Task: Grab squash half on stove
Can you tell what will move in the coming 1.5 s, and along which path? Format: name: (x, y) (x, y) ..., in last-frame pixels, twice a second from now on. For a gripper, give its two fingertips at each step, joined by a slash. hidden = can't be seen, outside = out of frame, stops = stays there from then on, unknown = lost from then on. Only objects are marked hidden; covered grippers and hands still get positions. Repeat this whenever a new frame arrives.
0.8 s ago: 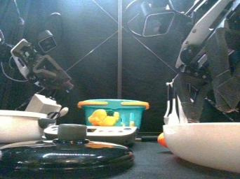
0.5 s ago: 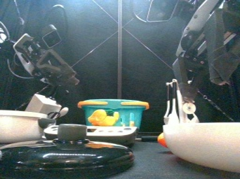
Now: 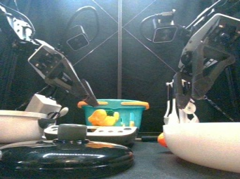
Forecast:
robot's left gripper: (98, 102)/(88, 95) (110, 113)/(101, 110) (111, 118)/(103, 116) (111, 117)/(104, 115)
robot's right gripper: (195, 91)/(179, 102) (200, 100)/(185, 110) stops

